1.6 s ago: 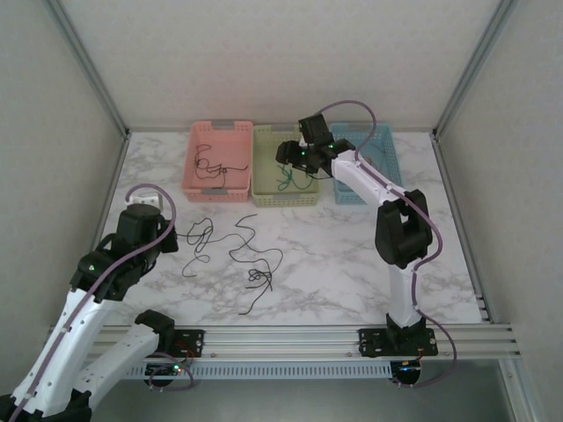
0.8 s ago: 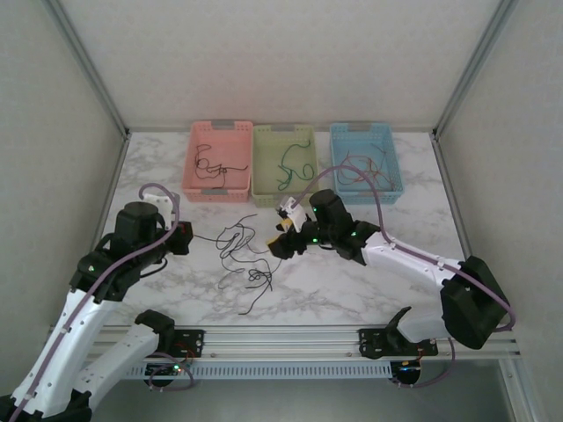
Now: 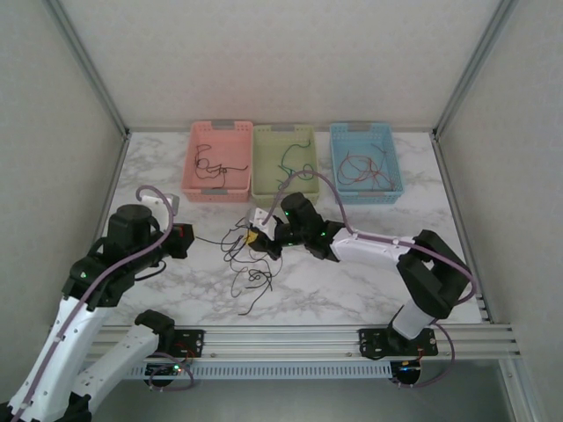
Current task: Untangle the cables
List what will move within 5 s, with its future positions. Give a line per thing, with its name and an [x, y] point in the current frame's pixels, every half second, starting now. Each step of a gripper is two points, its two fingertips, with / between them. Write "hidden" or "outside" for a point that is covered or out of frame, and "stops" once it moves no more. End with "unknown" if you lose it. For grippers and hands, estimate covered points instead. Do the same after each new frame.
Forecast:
black cable: [229, 245] [202, 231] [174, 216] [187, 190] [227, 156] [221, 146] [218, 149] [215, 151] stops
thin black cable: [248, 265] [275, 256] [302, 248] [315, 245] [317, 247] [317, 247] [317, 247] [314, 234] [309, 213] stops
robot's left gripper: [187, 226]/[187, 226] [152, 221]/[153, 221] [119, 216]/[119, 216] [154, 189]/[155, 188] [185, 145]/[185, 145] [191, 134]/[191, 133] [183, 143]/[208, 131] [200, 182]/[227, 175] [207, 243]/[229, 238] [239, 231]/[261, 233] [285, 204]/[305, 221]
robot's right gripper: [244, 242]/[244, 242] [307, 216]/[307, 216] [342, 227]/[342, 227] [346, 232]/[346, 232] [347, 231]/[347, 231] [346, 231]/[346, 231] [345, 231]/[345, 231] [344, 205]/[344, 205] [333, 190]/[333, 190] [328, 194]/[328, 194] [323, 193]/[323, 193]

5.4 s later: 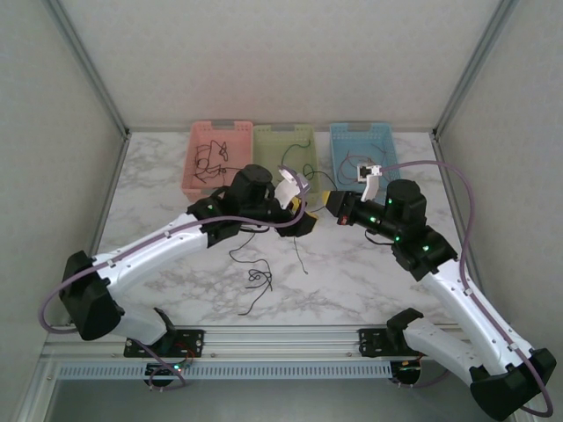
thin black cable: [308, 211] [311, 207] [272, 198] [253, 180] [225, 138] [221, 145] [224, 156] stops
long black cable: [251, 261] [251, 261] [251, 261] [251, 261] [251, 261] [251, 261] [251, 261] [251, 261] [251, 261] [251, 259] [261, 247]
robot's left gripper: [305, 202]/[317, 216] [309, 211]/[310, 211] [269, 200]/[269, 200] [248, 179]/[248, 179] [222, 125]/[223, 125] [218, 133]/[224, 132] [202, 152]/[225, 148] [193, 201]/[215, 196] [186, 225]/[208, 220] [181, 230]/[204, 225] [180, 230]/[203, 224]
robot's right gripper: [322, 195]/[322, 195] [320, 197]/[327, 197] [328, 198]/[353, 196] [329, 203]/[354, 201] [329, 204]/[353, 202] [337, 214]/[363, 209] [335, 215]/[359, 211] [299, 234]/[314, 233] [263, 259]/[275, 256] [263, 261]/[263, 261] [261, 237]/[261, 237]

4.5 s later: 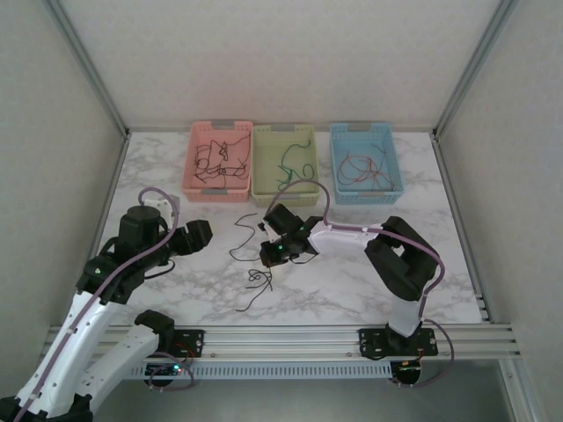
long black cable: [251, 259] [261, 247] [270, 234] [272, 239] [272, 244] [272, 245] [269, 232] [254, 183] [230, 139] [224, 134] [221, 141]
robot's left gripper: [181, 230]/[204, 225] [180, 230]/[203, 224] [198, 226]/[219, 224] [211, 197]/[232, 220] [243, 214]/[253, 240] [249, 222]/[253, 234] [250, 225]/[250, 226] [227, 185]/[228, 186] [206, 149]/[206, 149] [205, 136]/[205, 136] [208, 146]/[208, 146]
robot's right gripper: [263, 261]/[263, 261] [261, 237]/[261, 237] [284, 228]/[284, 228] [289, 232]/[289, 232] [287, 236]/[287, 236] [286, 237]/[286, 237] [286, 235]/[286, 235] [287, 240]/[299, 224] [287, 242]/[300, 227] [293, 247]/[306, 232] [294, 248]/[306, 234]

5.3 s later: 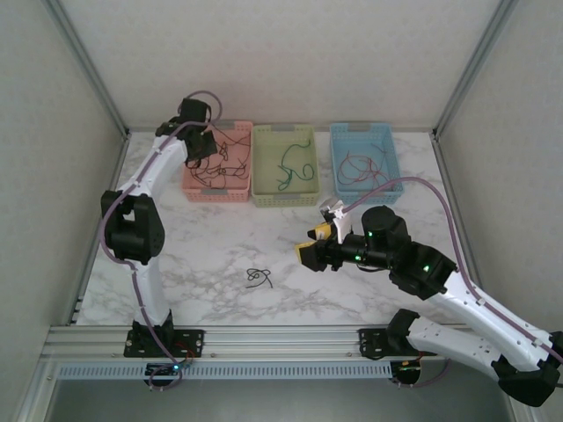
short kinked black cable: [259, 278] [259, 278] [259, 278] [259, 278] [258, 278] [255, 278] [255, 281] [259, 220] [251, 183] [245, 178] [243, 178]
robot's left gripper: [201, 149]/[201, 149] [191, 155]/[209, 150] [170, 154]/[192, 147] [172, 216]/[193, 211] [171, 218]/[192, 213] [170, 219]/[192, 214] [169, 219]/[191, 214] [177, 214]/[197, 212] [207, 192]/[223, 200] [236, 181]/[247, 189] [243, 184]/[245, 185]
robot's right gripper: [295, 249]/[307, 235] [295, 249]/[307, 236] [283, 248]/[296, 238] [269, 266]/[281, 262] [256, 276]/[266, 275] [256, 279]/[266, 277] [261, 279]/[261, 279] [260, 223]/[260, 223] [259, 183]/[260, 183] [249, 180]/[249, 180] [247, 182]/[247, 183]

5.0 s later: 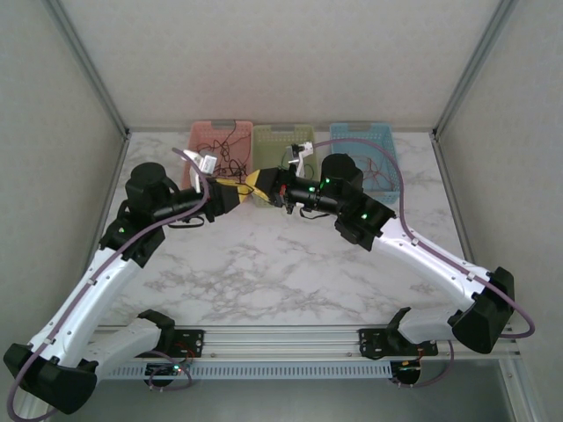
short kinked black cable: [243, 178] [253, 179] [257, 183] [275, 191] [288, 204] [275, 225] [274, 222] [274, 223] [272, 214] [270, 196] [257, 181]
robot's left gripper: [243, 184]/[245, 185] [237, 190]/[237, 190] [196, 196]/[196, 196] [138, 195]/[139, 195] [196, 195]/[219, 208] [235, 211]/[250, 228] [238, 217]/[251, 235] [241, 223]/[247, 231] [239, 224]/[239, 224] [222, 198]/[223, 198] [220, 189]/[220, 189]
robot's right gripper: [247, 182]/[247, 182] [266, 177]/[266, 177] [299, 174]/[299, 174] [334, 187]/[334, 187] [319, 203]/[319, 203] [312, 213]/[313, 213] [312, 211]/[312, 211] [312, 213]/[312, 212] [316, 207]/[316, 207] [327, 185]/[327, 185] [329, 184]/[330, 183]

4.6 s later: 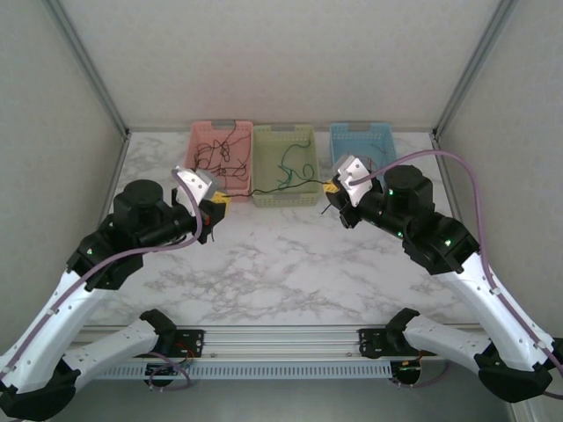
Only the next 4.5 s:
short kinked black cable: [270, 193] [253, 178] [237, 163] [220, 149] stops
robot's left gripper: [221, 195]/[221, 195] [213, 184]/[214, 184] [203, 152]/[203, 152] [200, 143]/[200, 143] [198, 152]/[206, 149] [182, 155]/[199, 149] [136, 204]/[165, 185] [147, 206]/[177, 196] [158, 209]/[187, 203] [156, 203]/[186, 198]
robot's right gripper: [328, 184]/[328, 183] [329, 183]/[342, 172] [320, 180]/[340, 167] [326, 194]/[346, 181] [326, 197]/[347, 185] [325, 198]/[346, 186] [350, 196]/[383, 195] [382, 209]/[411, 216] [380, 202]/[405, 208] [372, 202]/[402, 206]

